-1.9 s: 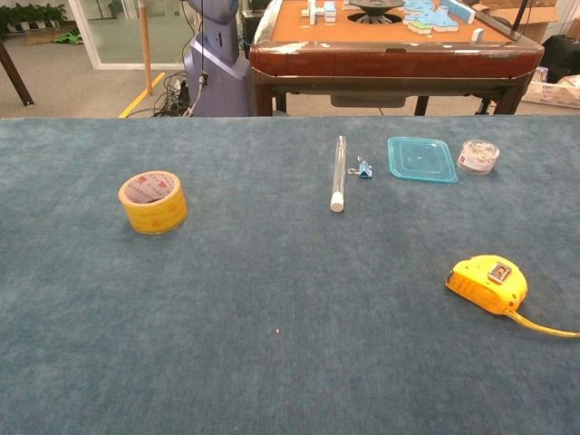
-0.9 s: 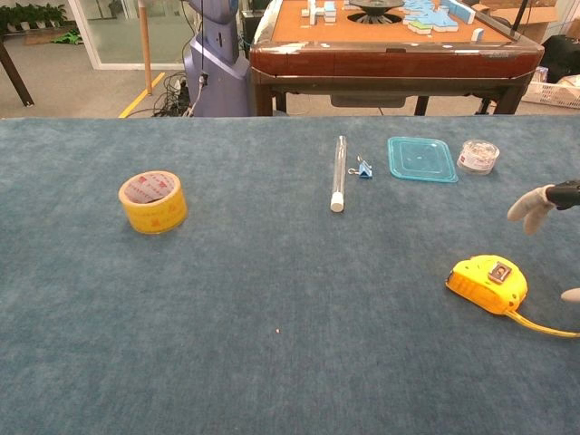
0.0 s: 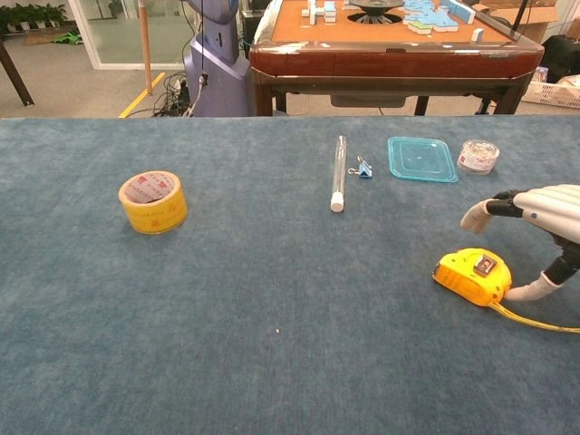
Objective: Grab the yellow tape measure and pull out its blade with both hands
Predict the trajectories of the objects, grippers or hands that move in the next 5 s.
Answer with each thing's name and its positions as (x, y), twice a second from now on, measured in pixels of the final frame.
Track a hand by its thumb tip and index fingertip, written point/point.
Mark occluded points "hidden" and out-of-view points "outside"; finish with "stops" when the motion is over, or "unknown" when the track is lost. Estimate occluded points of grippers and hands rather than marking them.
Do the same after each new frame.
yellow tape measure: (473, 276) (441, 254) (441, 260) (451, 274) (454, 278) (450, 272) (449, 268) (448, 270) (410, 225) (359, 186) (293, 182)
left robot hand: outside outside outside outside outside outside outside outside outside (70, 189)/(81, 133) (121, 185)/(122, 123)
right robot hand: (505, 295)/(461, 226) (451, 283)/(415, 217) (446, 299)/(406, 232) (456, 310)/(408, 235) (471, 305)/(428, 234) (465, 299)/(426, 232) (456, 297)/(418, 236) (452, 291)/(421, 246) (414, 247)/(385, 202) (360, 208)/(340, 161) (290, 205)/(281, 156)

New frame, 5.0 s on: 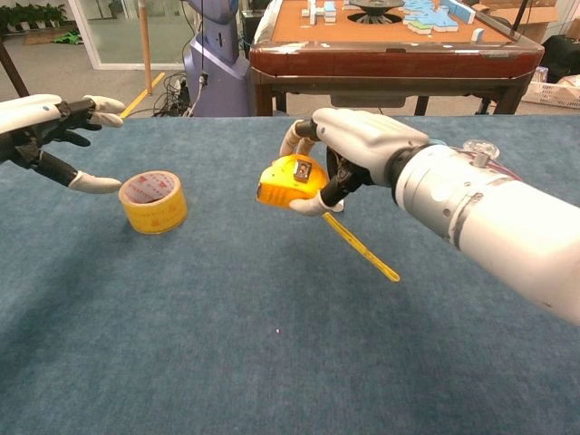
yellow tape measure: (293, 182) (264, 181) (257, 185) (249, 188) (241, 189) (235, 191) (231, 192) (231, 188) (235, 188) (241, 186) (246, 184)
left robot hand: (121, 185)/(122, 123) (162, 193)/(161, 122) (187, 198)/(184, 129) (203, 198)/(196, 132) (209, 197)/(199, 133) (208, 196)/(198, 133) (206, 193)/(195, 132) (202, 193)/(189, 132) (198, 191)/(184, 131) (183, 185)/(168, 125) (172, 183)/(156, 124)
right robot hand: (290, 205)/(281, 156) (260, 203)/(255, 155) (253, 206)/(250, 159) (244, 208)/(244, 163) (235, 210)/(237, 165) (229, 211)/(231, 167) (226, 210)/(227, 167) (226, 207)/(227, 165) (229, 205)/(231, 164) (235, 203)/(236, 163) (239, 200)/(241, 160)

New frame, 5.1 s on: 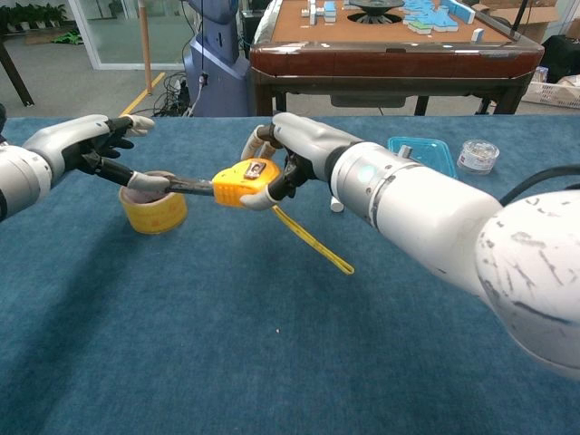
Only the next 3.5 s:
yellow tape measure: (246, 183) (251, 181) (259, 177) (273, 176) (302, 185) (330, 193) (353, 182) (407, 180)
left robot hand: (169, 183)/(154, 124) (153, 168)/(159, 147) (149, 164)/(155, 158) (146, 157)/(152, 155) (126, 144)/(133, 143) (116, 138)/(124, 138) (96, 127)/(103, 125) (54, 109)/(63, 106)
right robot hand: (240, 199)/(242, 160) (245, 197)/(246, 158) (253, 191)/(254, 153) (268, 190)/(267, 152) (298, 198)/(293, 160) (328, 207)/(320, 169) (351, 195)/(342, 158) (406, 195)/(392, 155)

